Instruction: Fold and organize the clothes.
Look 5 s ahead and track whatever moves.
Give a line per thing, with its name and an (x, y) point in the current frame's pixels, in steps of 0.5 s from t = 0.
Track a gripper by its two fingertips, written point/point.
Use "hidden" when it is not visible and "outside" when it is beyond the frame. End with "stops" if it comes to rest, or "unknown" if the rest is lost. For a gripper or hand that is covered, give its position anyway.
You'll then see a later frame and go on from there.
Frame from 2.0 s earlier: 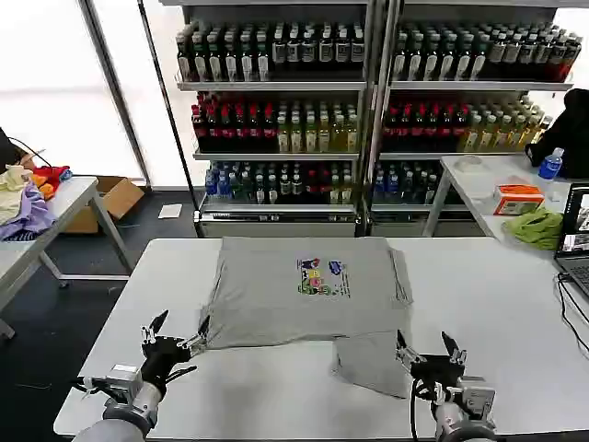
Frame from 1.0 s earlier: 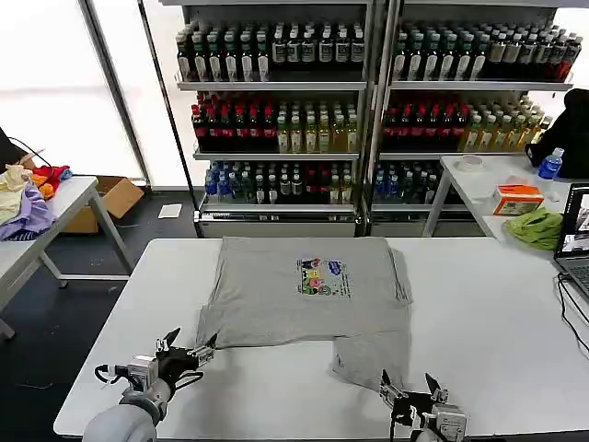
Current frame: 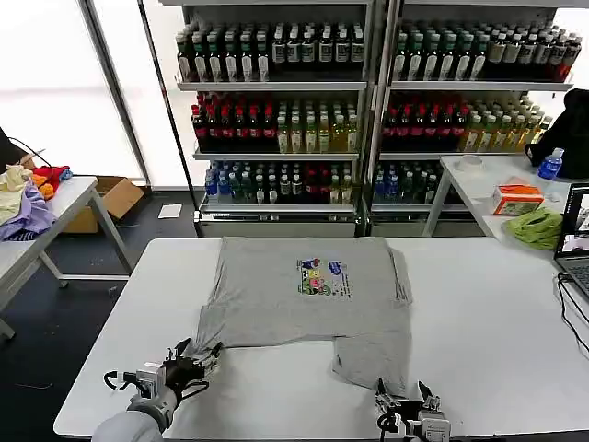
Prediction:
gray printed T-shirt: (313, 300) (313, 300) (312, 297) (309, 285) (308, 274) stops
robot's left gripper: (205, 340)/(205, 340) (210, 347)/(210, 347) (210, 342)/(211, 342) (201, 307)/(201, 307) (207, 287)/(208, 287) (219, 279)/(219, 279) (221, 275)/(221, 275) (219, 273)/(219, 273) (203, 269)/(230, 271) (196, 271)/(224, 274) (194, 281)/(222, 284)
robot's right gripper: (391, 378)/(407, 378) (399, 383)/(399, 383) (405, 359)/(405, 359) (406, 309)/(406, 309) (406, 273)/(406, 273) (399, 248)/(399, 248) (390, 244)/(390, 244) (391, 255)/(391, 255) (378, 258)/(407, 260) (390, 262)/(420, 267) (398, 283)/(428, 288)

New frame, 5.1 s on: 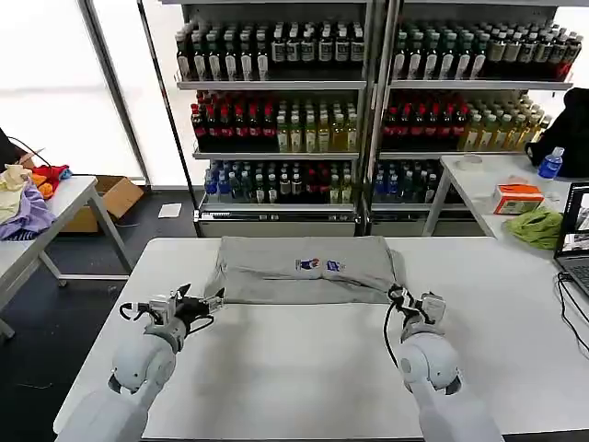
gray printed T-shirt: (308, 271) (308, 271) (308, 271) (308, 271) (308, 271) (308, 271) (308, 272) (308, 274) (310, 279) (312, 295) (315, 318)
robot's left gripper: (194, 283)/(223, 286) (196, 289)/(224, 292) (194, 288)/(222, 291) (196, 285)/(224, 288) (196, 282)/(224, 285) (193, 283)/(220, 285) (209, 295)/(209, 295) (212, 305)/(212, 305) (208, 308)/(208, 308) (197, 321)/(197, 321) (190, 350)/(190, 350)
robot's right gripper: (399, 284)/(430, 290) (399, 270)/(430, 276) (402, 291)/(432, 297) (395, 299)/(425, 304) (395, 288)/(425, 294) (394, 289)/(421, 294) (406, 297)/(406, 297) (407, 304)/(407, 304) (418, 306)/(418, 306) (430, 341)/(430, 341) (440, 361)/(440, 361)

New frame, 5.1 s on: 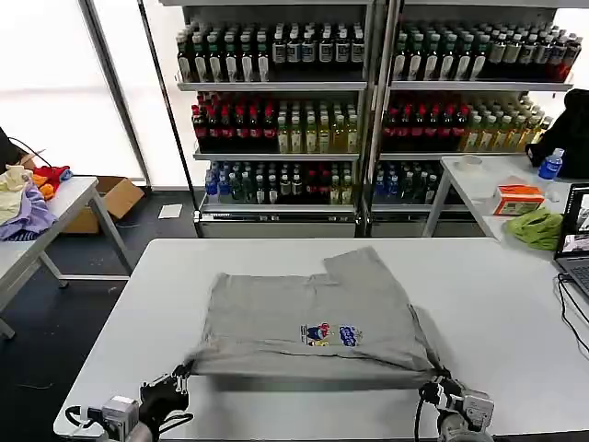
gray printed T-shirt: (316, 323) (318, 334) stops
robot's left gripper: (191, 356)/(191, 356) (177, 378)/(213, 384) (176, 377)/(212, 383) (172, 371)/(208, 375) (171, 345)/(206, 349) (182, 313)/(213, 318) (196, 290)/(224, 296) (202, 272)/(228, 277) (210, 271)/(235, 276) (222, 276)/(225, 276) (222, 283)/(223, 283)
robot's right gripper: (441, 364)/(441, 364) (426, 376)/(464, 381) (419, 377)/(457, 379) (412, 355)/(449, 356) (397, 310)/(430, 311) (397, 258)/(428, 261) (374, 231)/(402, 232) (363, 235)/(389, 236) (361, 248)/(386, 249) (359, 253)/(384, 253) (376, 260)/(376, 260)

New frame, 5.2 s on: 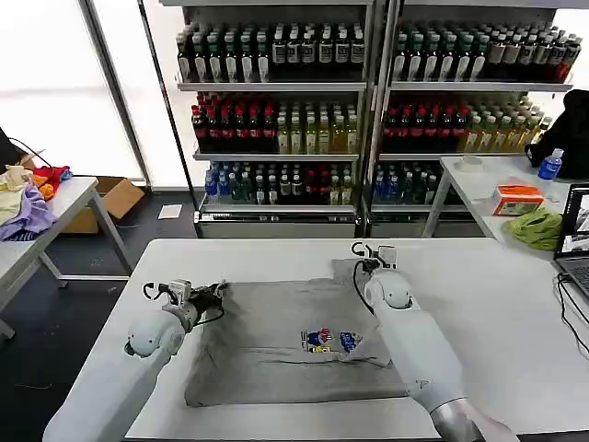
gray printed T-shirt: (317, 339) (317, 339) (317, 338) (315, 340) (315, 344) (316, 351) (316, 357) stops
robot's left gripper: (224, 287)/(224, 287) (231, 287)/(231, 287) (230, 276)/(230, 276) (224, 277)/(224, 277) (222, 294)/(222, 294) (220, 318)/(220, 318) (219, 330)/(219, 330) (222, 337)/(222, 337) (207, 330)/(235, 340) (200, 323)/(229, 331) (189, 327)/(220, 331)
robot's right gripper: (377, 264)/(377, 264) (374, 264)/(374, 264) (375, 249)/(375, 249) (375, 247)/(375, 247) (388, 275)/(388, 275) (404, 304)/(404, 304) (417, 322)/(417, 322) (418, 334)/(418, 334) (396, 339)/(429, 343) (406, 336)/(439, 339) (424, 305)/(460, 309)

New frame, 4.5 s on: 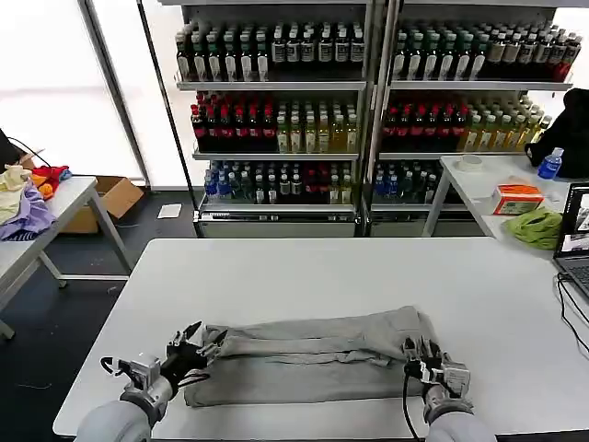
gray printed T-shirt: (317, 360) (317, 360) (317, 360) (318, 360) (318, 360) (266, 355) (177, 343) (180, 344) (196, 346) (209, 346) (217, 346)
robot's left gripper: (200, 323)/(229, 331) (189, 327)/(220, 331) (196, 339)/(226, 340) (217, 348)/(217, 348) (217, 349)/(217, 349) (179, 337)/(179, 337) (62, 300)/(62, 300) (113, 301)/(113, 301) (188, 314)/(188, 314) (227, 314)/(227, 314) (246, 316)/(249, 317)
robot's right gripper: (406, 336)/(439, 339) (424, 305)/(460, 309) (427, 299)/(463, 303) (428, 293)/(465, 299) (432, 286)/(468, 291) (424, 279)/(460, 284) (421, 280)/(457, 285) (432, 287)/(468, 294) (440, 296)/(476, 304) (443, 302)/(481, 310) (450, 311)/(489, 319)

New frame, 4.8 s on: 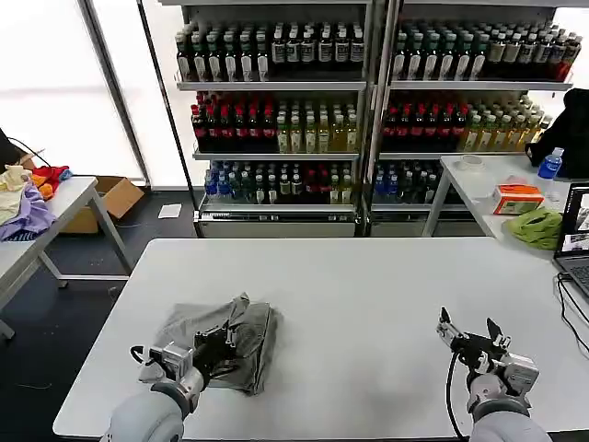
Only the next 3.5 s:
robot's left gripper: (240, 317)/(240, 317) (256, 320)/(260, 322) (257, 330)/(286, 337) (259, 311)/(289, 314) (189, 301)/(219, 300) (167, 314)/(197, 312) (164, 326)/(193, 325) (183, 333)/(183, 333)
robot's right gripper: (448, 308)/(486, 316) (452, 313)/(491, 321) (447, 315)/(486, 323) (441, 309)/(479, 316) (428, 300)/(465, 306) (416, 302)/(452, 307) stops

